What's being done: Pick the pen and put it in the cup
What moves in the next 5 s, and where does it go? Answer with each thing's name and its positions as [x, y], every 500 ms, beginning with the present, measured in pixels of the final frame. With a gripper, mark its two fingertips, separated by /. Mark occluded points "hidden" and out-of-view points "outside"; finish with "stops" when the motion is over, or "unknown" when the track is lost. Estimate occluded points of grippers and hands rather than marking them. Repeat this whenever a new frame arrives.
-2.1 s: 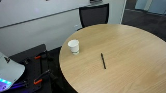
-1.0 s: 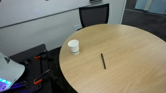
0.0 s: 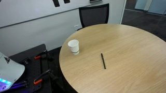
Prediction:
gripper: [68, 3]/[58, 6] [87, 13]/[71, 16] [87, 13]/[71, 15] [96, 18]/[80, 21] [105, 31]/[88, 33] [110, 41]/[94, 42] [110, 47]/[95, 48] [111, 47]/[96, 48] [108, 54]/[94, 53] [109, 57]/[96, 57] [109, 56]/[97, 56]

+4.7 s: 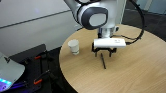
black pen: [103, 61] [103, 61] [103, 61] [104, 61] [104, 59] [105, 58] [103, 54] [98, 46] [94, 41] [94, 41] [97, 39]
gripper: [109, 56]/[97, 56] [109, 56]/[97, 56] [110, 57]/[98, 57] [108, 59]/[99, 59] [106, 59]/[103, 59] [106, 59]/[104, 59] [105, 52]/[104, 52] [101, 45]/[99, 45] [94, 40]/[93, 40] [95, 40]/[93, 40] [98, 37]/[96, 38]

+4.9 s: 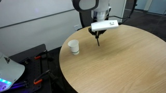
black pen: [97, 39] [96, 37] [92, 33] [86, 30] [79, 29] [75, 29] [73, 28] [72, 29] [71, 29] [70, 30] [69, 32]
gripper: [98, 38]/[96, 38] [97, 35]/[96, 36] [92, 31]/[91, 32] [85, 28]/[84, 29] [78, 28]/[77, 29] [74, 27]/[73, 28] [72, 27]/[72, 28] [72, 28]/[71, 29] [71, 28]/[70, 28] [69, 30]/[68, 31] [69, 32]/[68, 33]

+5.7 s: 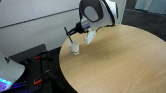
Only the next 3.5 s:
black pen: [68, 35] [70, 37] [72, 39] [73, 41] [74, 44] stops
gripper: [68, 34]/[67, 35] [69, 36]/[68, 37] [72, 38]/[71, 39] [74, 40]/[73, 40] [76, 39]/[72, 42] [78, 35]/[72, 40] [78, 28]/[72, 33] [78, 23]/[71, 29]

